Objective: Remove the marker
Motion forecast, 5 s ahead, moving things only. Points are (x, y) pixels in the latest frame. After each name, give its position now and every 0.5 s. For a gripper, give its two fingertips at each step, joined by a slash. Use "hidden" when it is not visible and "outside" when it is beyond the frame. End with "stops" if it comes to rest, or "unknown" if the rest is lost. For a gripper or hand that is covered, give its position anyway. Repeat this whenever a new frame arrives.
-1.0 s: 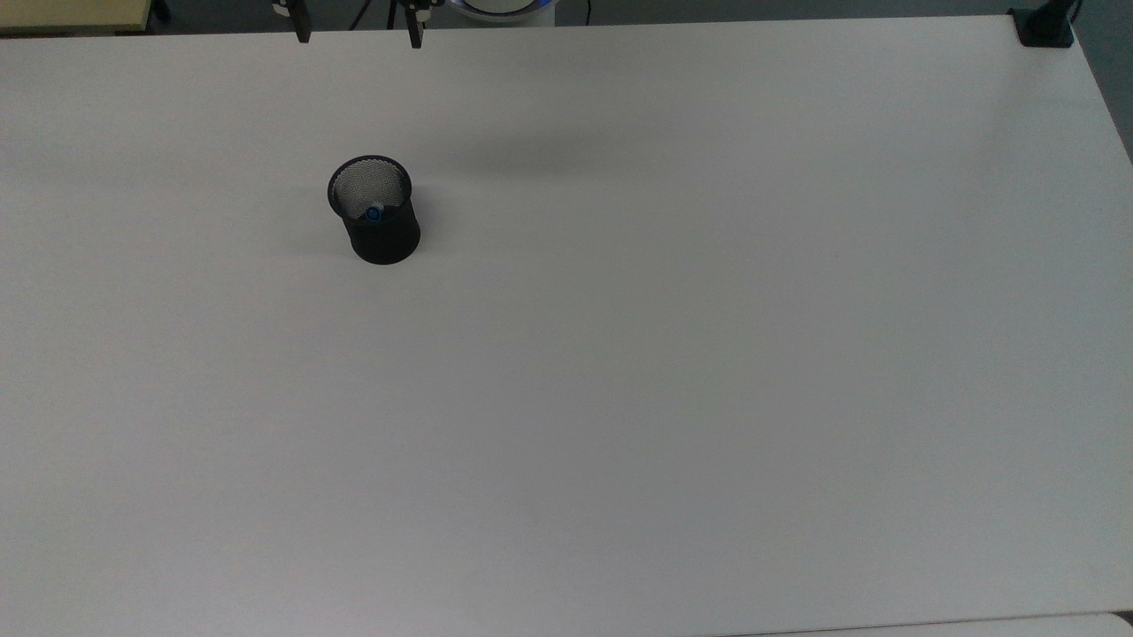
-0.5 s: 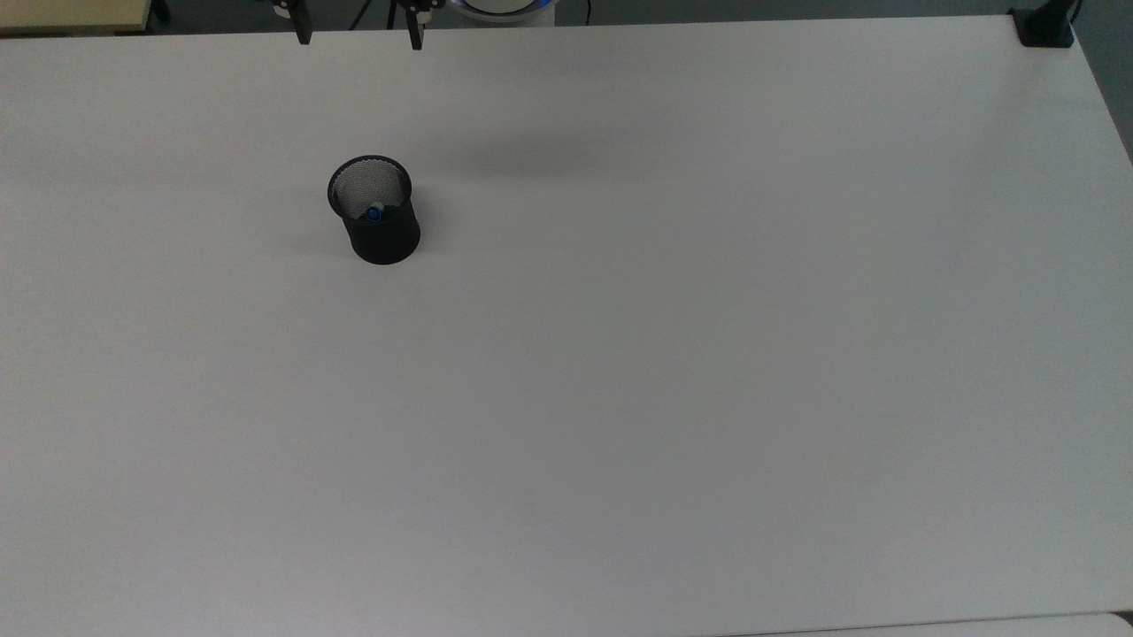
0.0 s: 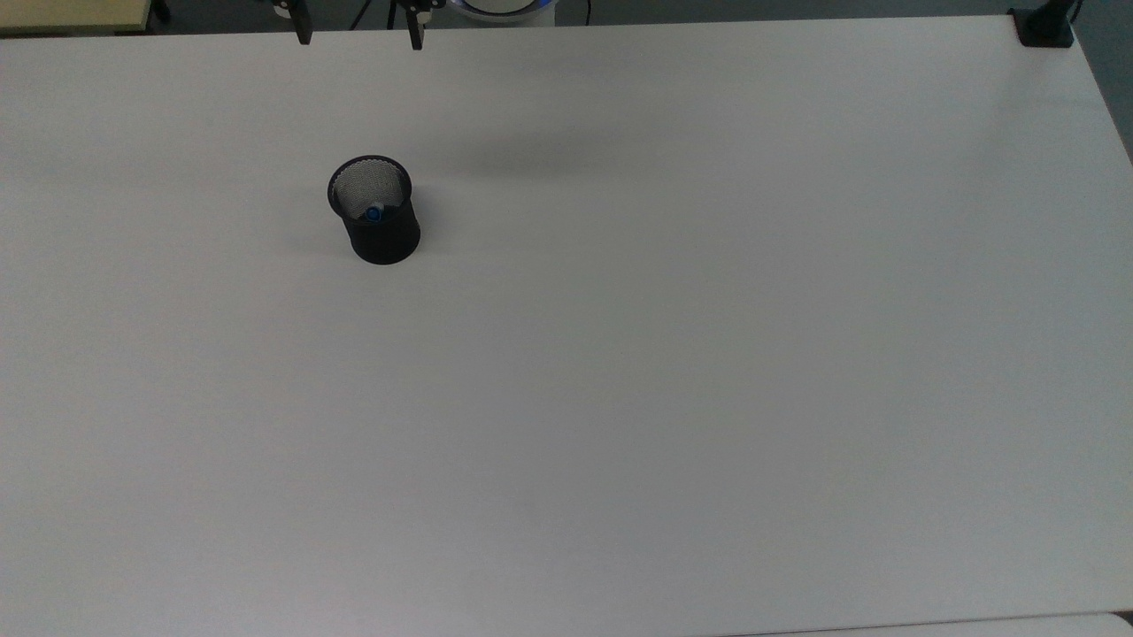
blue and white marker: (377, 219) (377, 219) (377, 219) (377, 219) (377, 219) (377, 219) (395, 212) (388, 203) (379, 161) (466, 205) (506, 283)
black mesh pen cup: (375, 209) (375, 209) (375, 209) (375, 209) (375, 209) (375, 209) (398, 203) stops
gripper: (314, 39)/(414, 44) (314, 39)/(414, 44) (306, 42)/(408, 41) (275, 63)/(373, 62) (287, 140)/(375, 140) (344, 207)/(407, 211) (382, 215)/(398, 216) (373, 210)/(389, 210) (357, 159)/(375, 160) (447, 213)/(464, 213) (501, 326)/(517, 327)

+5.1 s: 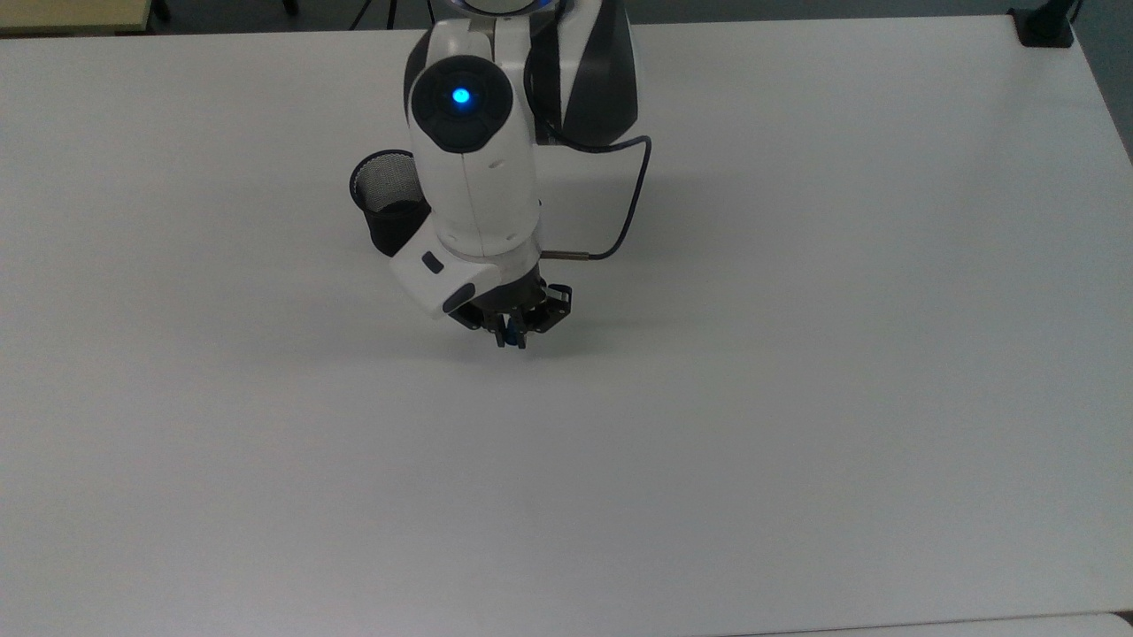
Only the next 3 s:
blue and white marker: (515, 301) (521, 324) (501, 322) (508, 322) (516, 322) (507, 322) (496, 322)
gripper: (505, 338)/(521, 339) (515, 372)/(533, 373) (489, 367)/(557, 372) (453, 280)/(543, 289) (362, 110)/(461, 125) (323, 24)/(423, 41) (289, 6)/(391, 10)

